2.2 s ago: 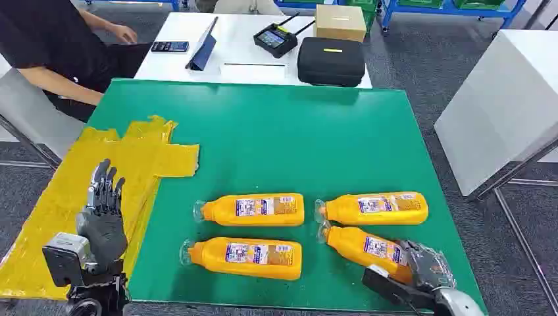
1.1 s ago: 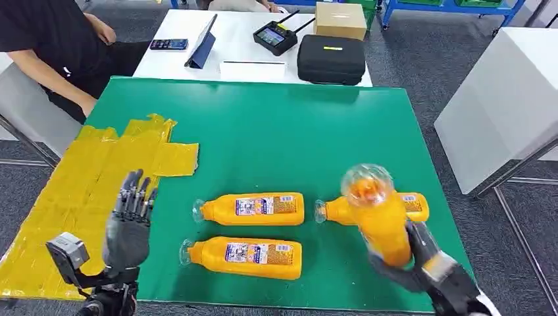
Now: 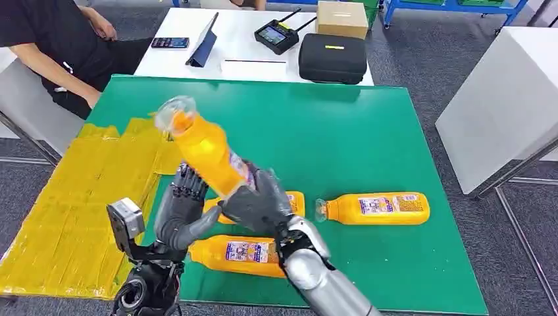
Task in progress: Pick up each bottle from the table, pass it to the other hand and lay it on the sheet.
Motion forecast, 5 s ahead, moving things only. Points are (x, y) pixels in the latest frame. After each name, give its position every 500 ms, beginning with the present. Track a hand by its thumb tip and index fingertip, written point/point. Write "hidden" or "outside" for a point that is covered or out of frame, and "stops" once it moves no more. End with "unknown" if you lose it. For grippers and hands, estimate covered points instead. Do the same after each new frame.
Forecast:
orange bottle with clear cap: (212, 155) (163, 175) (141, 204) (144, 206) (138, 203) (130, 194) (138, 192) (140, 193) (147, 186) (153, 179) (156, 174)
orange bottle with clear cap: (243, 257) (243, 257) (243, 257) (243, 257) (243, 257) (243, 256) (243, 255) (243, 254) (242, 250) (240, 247) (238, 234)
left robot hand: (219, 208)/(186, 161) (189, 210)/(144, 181) (180, 214)/(152, 158) (183, 216)/(164, 168) (177, 211)/(142, 181) (161, 204)/(123, 176) (163, 206)/(139, 166) (169, 202)/(138, 163) (164, 197)/(130, 161) (158, 191)/(122, 159) (148, 187)/(117, 160)
right robot hand: (221, 206)/(242, 159) (192, 208)/(196, 162) (173, 234)/(177, 186) (175, 238)/(179, 187) (193, 241)/(204, 183) (222, 237)/(241, 180) (236, 251)/(238, 203) (242, 274)/(232, 225) (246, 270)/(237, 225) (250, 267)/(243, 226) (251, 261)/(250, 219)

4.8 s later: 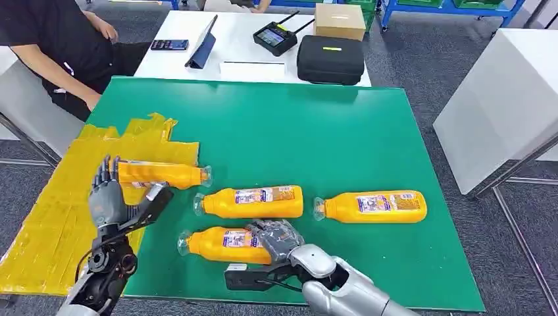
orange bottle with clear cap: (240, 245) (234, 217) (246, 189) (241, 172) (187, 177) (161, 187) (151, 193) (127, 187) (117, 195) (128, 210) (150, 197)
left robot hand: (155, 188)/(118, 157) (138, 186)/(115, 164) (146, 195)/(131, 167) (187, 209)/(165, 163) (199, 202)/(175, 155) (186, 198)/(170, 150) (177, 201)/(163, 161) (157, 192)/(121, 167) (142, 213)/(122, 167) (155, 223)/(144, 180) (179, 212)/(147, 166)
right robot hand: (253, 265)/(247, 226) (248, 254)/(254, 208) (254, 236)/(270, 186) (245, 221)/(265, 171) (208, 227)/(217, 174) (193, 233)/(194, 179) (183, 237)/(187, 185) (190, 227)/(198, 175) (204, 227)/(223, 171) (227, 216)/(239, 172) (240, 225)/(253, 177)

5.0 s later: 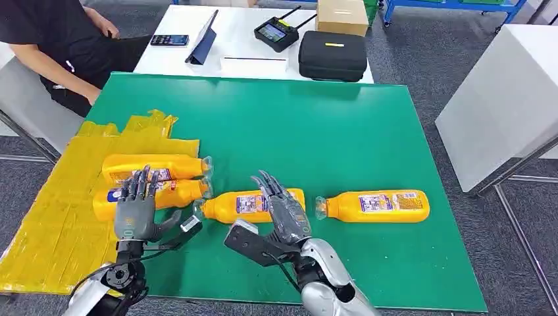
orange bottle with clear cap: (155, 168) (155, 172) (157, 131) (160, 90) (161, 57) stops
orange bottle with clear cap: (150, 197) (150, 203) (151, 204) (151, 205) (148, 196) (128, 152) (109, 108) (97, 71) (118, 60) (126, 55) (126, 55)
orange bottle with clear cap: (251, 205) (250, 210) (252, 210) (254, 210) (253, 208) (243, 195) (232, 182) (221, 172) (211, 173) (194, 173) (174, 177)
left robot hand: (179, 212)/(147, 166) (172, 188)/(141, 154) (160, 178)/(134, 146) (147, 168)/(127, 137) (142, 162)/(125, 132) (164, 167)/(146, 134) (186, 172)/(167, 137) (205, 176)/(186, 138) (212, 177)/(196, 132) (206, 182)/(195, 131) (189, 190)/(181, 143)
right robot hand: (240, 225)/(253, 177) (253, 229)/(271, 180) (254, 227)/(269, 183) (256, 226)/(267, 186) (255, 224)/(263, 187) (244, 217)/(256, 179) (232, 210)/(248, 171) (221, 205)/(240, 165) (211, 205)/(232, 165) (199, 207)/(219, 164) (184, 209)/(203, 168)
human hand on the left: (108, 92)/(108, 105) (93, 64)/(108, 76) (117, 69)/(133, 78) (140, 74)/(158, 81) (154, 79)/(173, 85) (133, 82)/(151, 93) (111, 85)/(129, 101) (97, 85)/(113, 104) (111, 72)/(118, 86) (115, 74)/(118, 85) (114, 79)/(116, 90)
human hand on the right: (107, 35)/(118, 38) (113, 45)/(130, 48) (113, 44)/(127, 46) (112, 43)/(125, 44) (112, 42)/(123, 43) (113, 41)/(124, 42) (114, 41)/(126, 41) (112, 39)/(124, 40) (99, 31)/(109, 34) (93, 28)/(103, 33) (92, 28)/(102, 33)

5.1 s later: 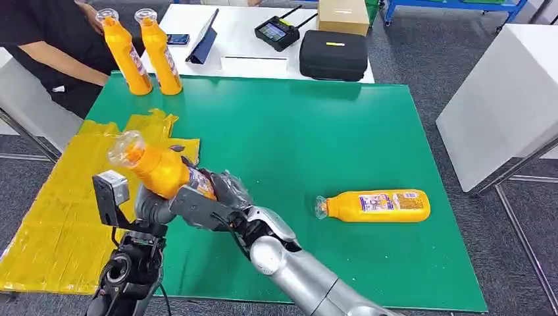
orange bottle with clear cap: (170, 178) (139, 182) (116, 210) (124, 210) (128, 209) (127, 200) (119, 170) (105, 125) (92, 79) (92, 59) (97, 57)
orange bottle with clear cap: (374, 207) (374, 207) (374, 207) (374, 207) (374, 207) (374, 207) (374, 207) (374, 207) (374, 207) (370, 208) (352, 203)
left robot hand: (186, 192)/(178, 147) (175, 184)/(146, 155) (149, 216)/(132, 179) (159, 217)/(134, 180) (146, 209)/(119, 176) (109, 197)/(91, 167) (99, 199)/(85, 163) (99, 198)/(87, 163) (99, 198)/(90, 162) (102, 192)/(94, 158) (114, 190)/(113, 156)
right robot hand: (180, 210)/(200, 169) (166, 214)/(187, 168) (222, 208)/(229, 160) (288, 218)/(297, 164) (353, 228)/(366, 175) (395, 236)/(409, 192) (400, 237)/(413, 195) (401, 231)/(413, 189) (401, 226)/(414, 183) (395, 224)/(402, 186) (373, 225)/(375, 191)
human hand on the left: (114, 79)/(116, 90) (114, 79)/(116, 90) (114, 79)/(116, 90) (114, 77)/(119, 87) (110, 86)/(118, 96) (111, 120)/(113, 135) (119, 137)/(111, 156) (114, 108)/(104, 126) (109, 80)/(97, 97) (88, 38)/(86, 43) (70, 7)/(78, 2)
human hand on the right: (92, 28)/(102, 33) (92, 28)/(102, 33) (92, 28)/(102, 33) (95, 27)/(105, 33) (97, 26)/(106, 32) outside (101, 32)/(110, 38) outside outside outside (89, 21)/(99, 22)

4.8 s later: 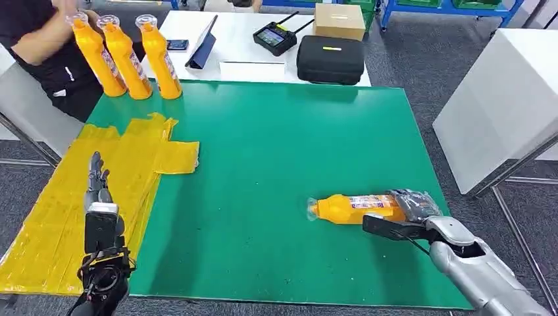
orange bottle with clear cap: (365, 209) (331, 196) (298, 183) (247, 167) (213, 153) (179, 162) (162, 167) (149, 170) (139, 172) (136, 170) (133, 168)
left robot hand: (105, 188)/(97, 153) (128, 194)/(137, 161) (163, 195)/(160, 162) (205, 203)/(192, 154) (220, 194)/(192, 153) (203, 199)/(171, 161) (190, 198)/(154, 167) (181, 194)/(139, 171) (173, 192)/(127, 174) (169, 197)/(130, 172) (165, 202)/(133, 170)
right robot hand: (388, 224)/(390, 191) (351, 226)/(354, 191) (309, 224)/(322, 189) (256, 214)/(274, 178) (222, 209)/(240, 172) (195, 216)/(213, 177) (184, 219)/(200, 181) (177, 221)/(190, 184) (178, 222)/(188, 185) (215, 217)/(215, 181) (251, 212)/(242, 177)
human hand on the left: (70, 7)/(78, 2) outside outside (106, 70)/(112, 81) (104, 91)/(105, 104) (104, 96)/(103, 109) (104, 96)/(103, 109) (104, 96)/(103, 109) (102, 95)/(102, 108) (90, 88)/(95, 100) (79, 81)/(89, 92)

